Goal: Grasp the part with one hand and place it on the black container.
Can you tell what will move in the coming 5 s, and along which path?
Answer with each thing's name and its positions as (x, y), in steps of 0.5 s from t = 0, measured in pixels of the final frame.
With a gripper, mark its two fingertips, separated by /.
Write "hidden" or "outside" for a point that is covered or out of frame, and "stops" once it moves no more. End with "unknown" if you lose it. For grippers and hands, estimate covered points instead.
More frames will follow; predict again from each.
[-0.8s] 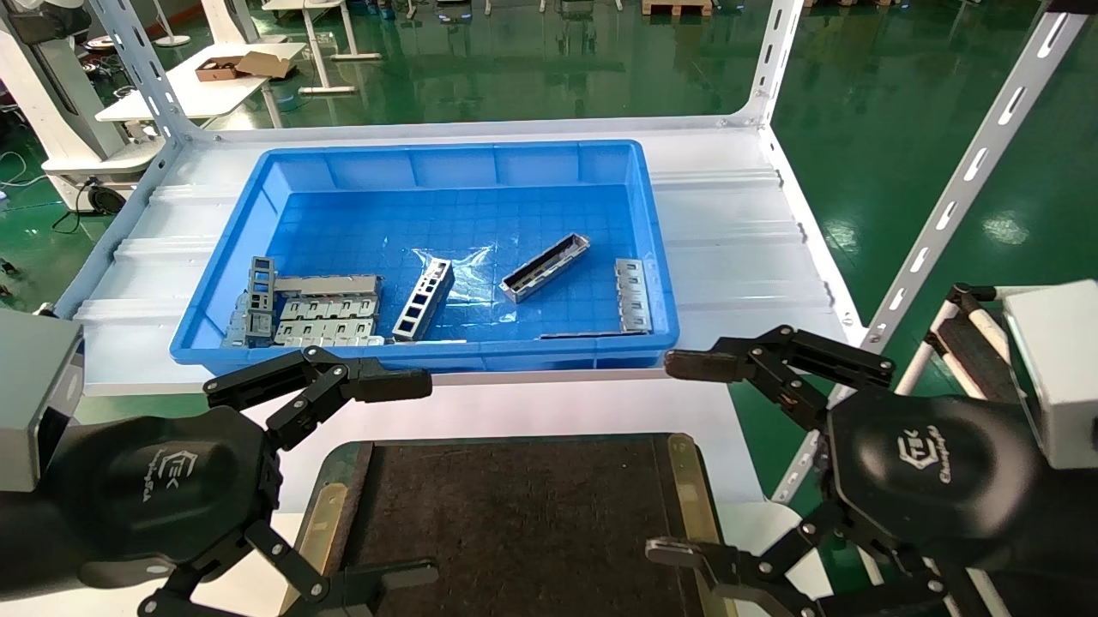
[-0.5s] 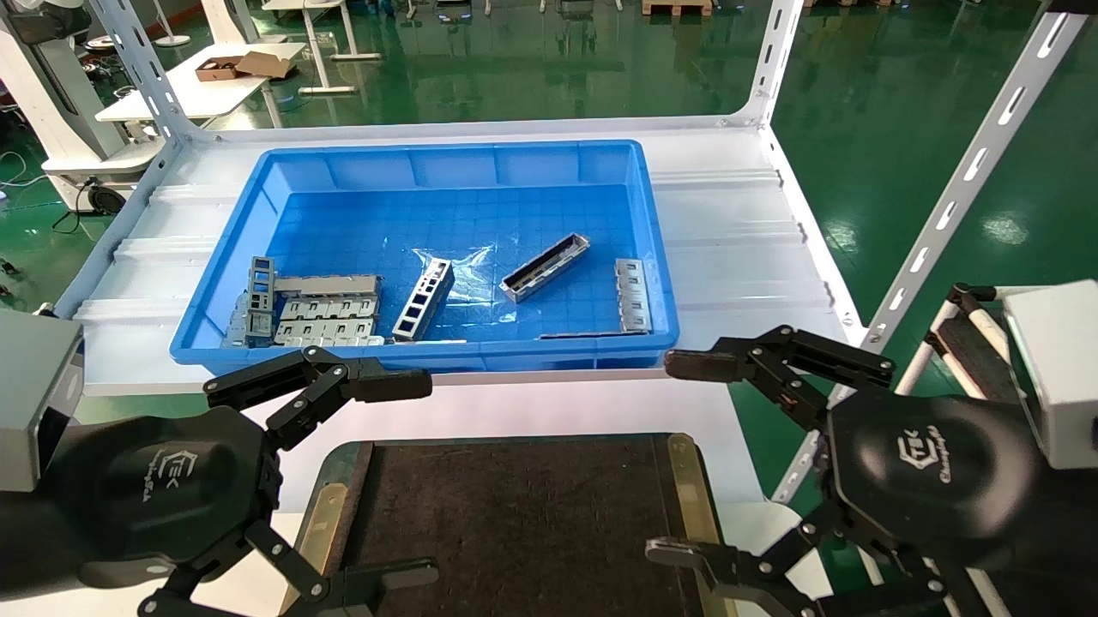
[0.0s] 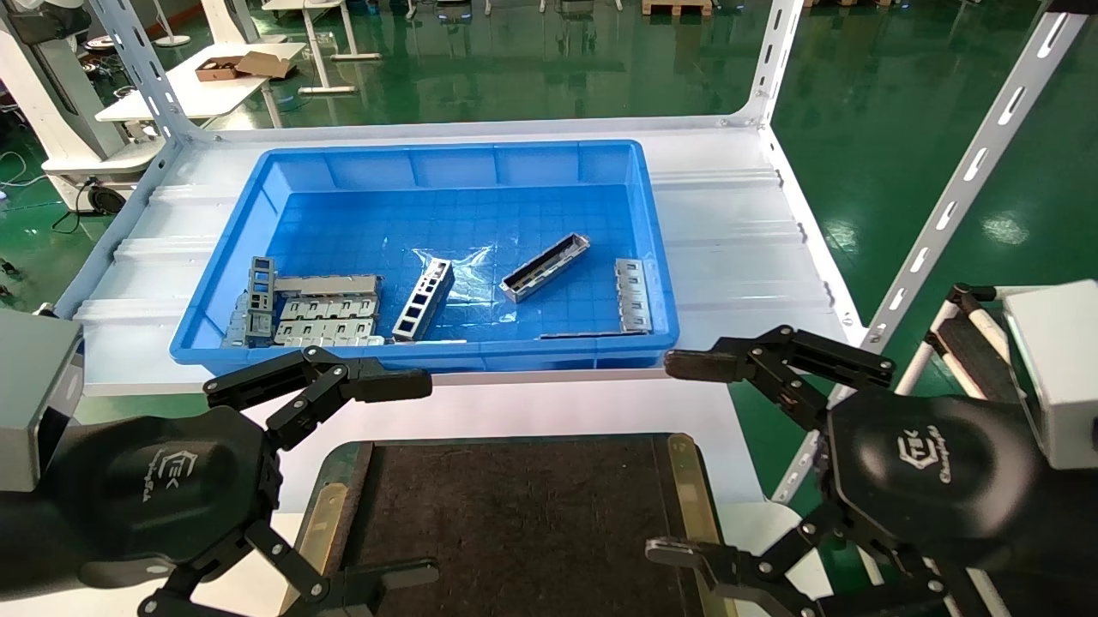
rectangular metal channel part: (546, 267) (546, 267) (546, 267) (546, 267) (546, 267) (547, 267) (564, 250) (582, 236) (585, 412) (551, 515) (544, 496)
robot's left gripper: (409, 557)/(408, 403) (460, 471)/(441, 354) (544, 325)/(507, 256) (582, 286)/(541, 236) (565, 291)/(524, 249) (556, 293)/(524, 262) (561, 272)/(545, 257) (578, 250)/(567, 236) (573, 413)/(567, 393) (546, 538)/(536, 524) (546, 499)/(533, 494)
robot's right gripper: (663, 545)/(664, 357) (663, 545)/(664, 357) (663, 545)/(664, 357) (663, 545)/(664, 357) (660, 542)/(662, 359) (646, 518)/(650, 373) (629, 472)/(632, 406) (626, 446)/(627, 429) stops

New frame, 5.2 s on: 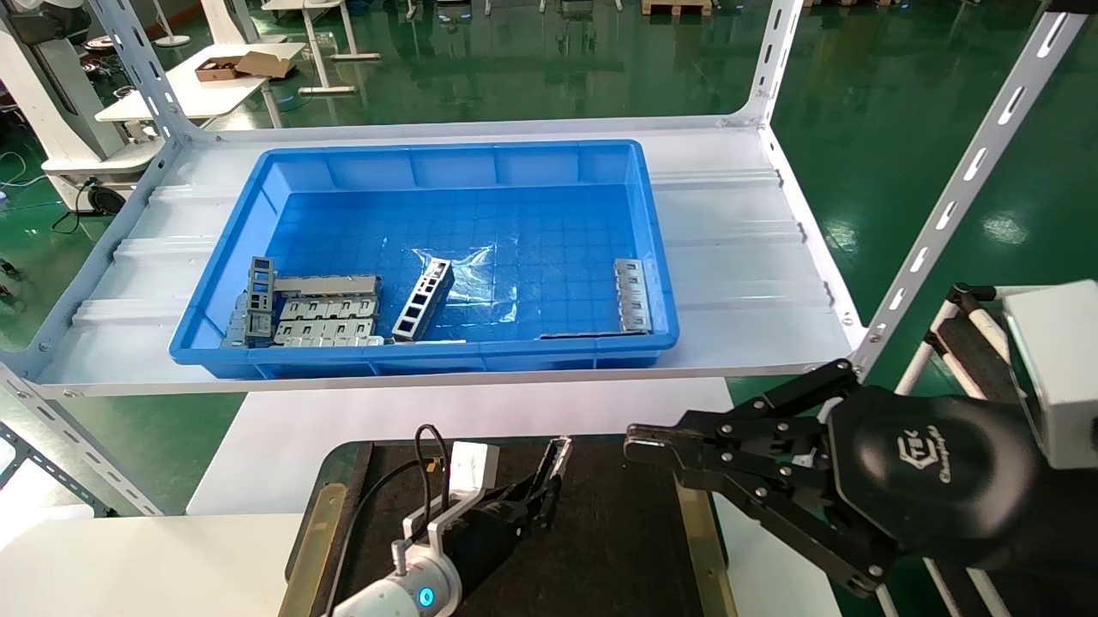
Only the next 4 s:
rectangular metal channel part: (546, 480) (531, 484) (521, 487) stops
robot's left gripper: (546, 486)/(533, 483) (531, 482)/(518, 483) (521, 495)/(507, 497) (526, 485)/(504, 488) (540, 473)/(498, 465) (530, 494)/(481, 460) (502, 514)/(462, 456) (482, 491)/(447, 416) (493, 449)/(460, 357)
robot's right gripper: (626, 442)/(626, 433) (626, 442)/(626, 433) (626, 442)/(626, 432) (627, 459)/(629, 417) (638, 502)/(643, 383) (656, 536)/(659, 362) (663, 545)/(664, 357) stops

